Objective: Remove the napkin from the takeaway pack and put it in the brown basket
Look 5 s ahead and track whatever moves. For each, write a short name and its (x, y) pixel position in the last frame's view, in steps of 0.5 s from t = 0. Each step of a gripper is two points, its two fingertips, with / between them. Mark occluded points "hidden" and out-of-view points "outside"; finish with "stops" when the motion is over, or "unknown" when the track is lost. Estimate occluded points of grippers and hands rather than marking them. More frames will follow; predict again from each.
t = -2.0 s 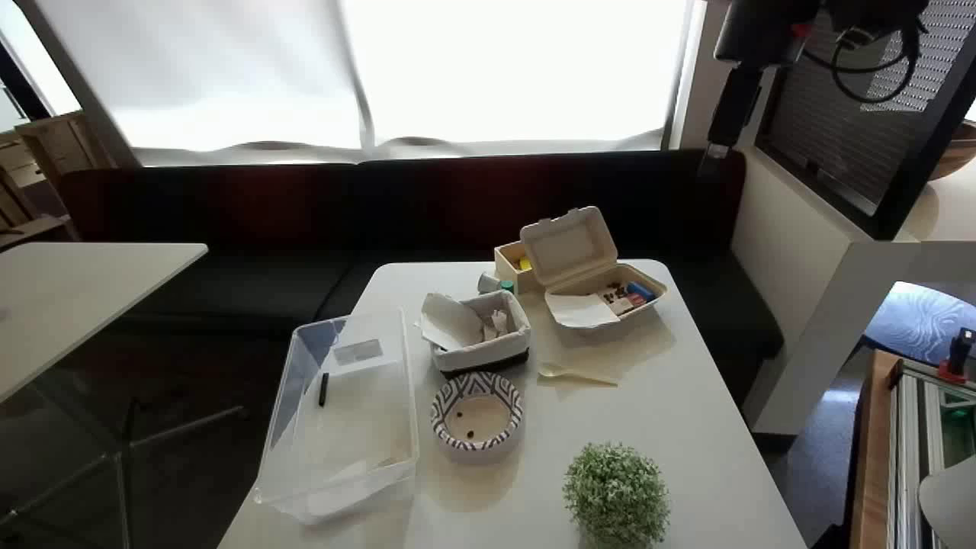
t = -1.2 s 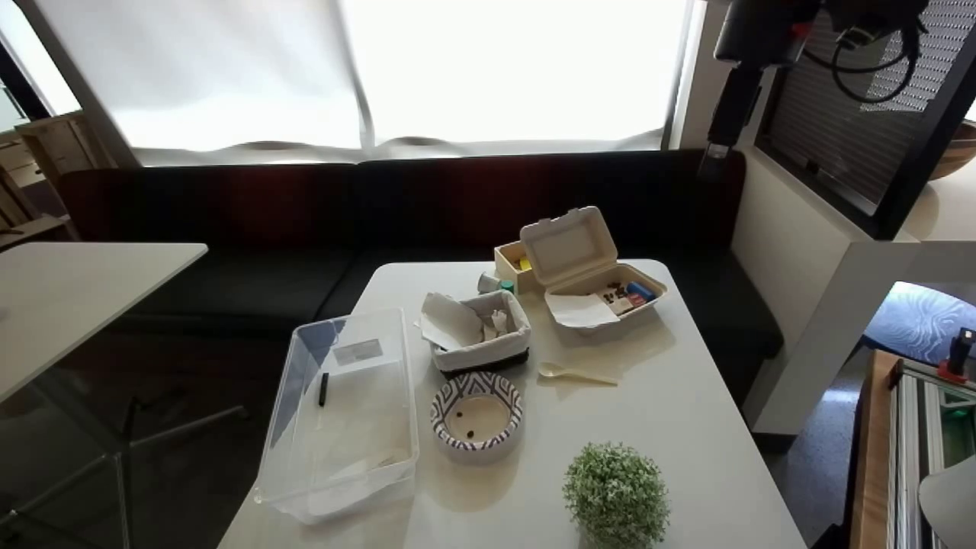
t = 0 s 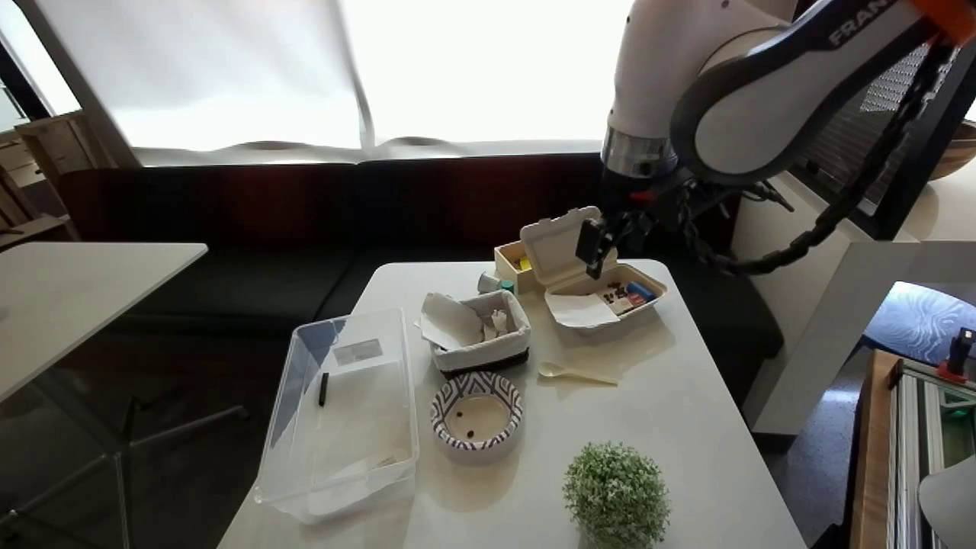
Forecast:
gripper: (630, 251)/(593, 277) (609, 276)/(574, 305) (585, 285)/(551, 314) (582, 286)/(549, 314) (580, 293)/(547, 322) (575, 298)/(544, 325) (569, 301)/(540, 326) (569, 309)/(547, 328) (560, 313)/(557, 316) (556, 295)/(556, 295) (565, 293)/(565, 293)

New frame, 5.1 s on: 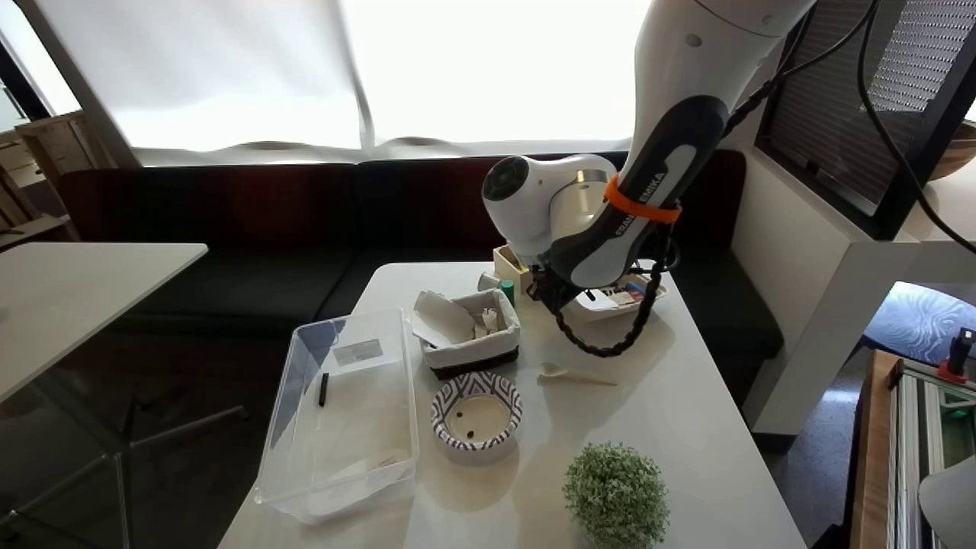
white paper napkin: (578, 294) (565, 301) (547, 292) (529, 282) (505, 278) (486, 286) (474, 302) (474, 310) (483, 310) stops
gripper: (566, 295)/(565, 295) (566, 310)/(564, 312) (564, 312)/(564, 312) (531, 274)/(531, 274) (496, 269)/(496, 269) (475, 278)/(474, 279) (461, 304)/(461, 304) (465, 306)/(454, 315) (491, 277)/(459, 299) (531, 259)/(496, 286) (562, 283)/(535, 315)

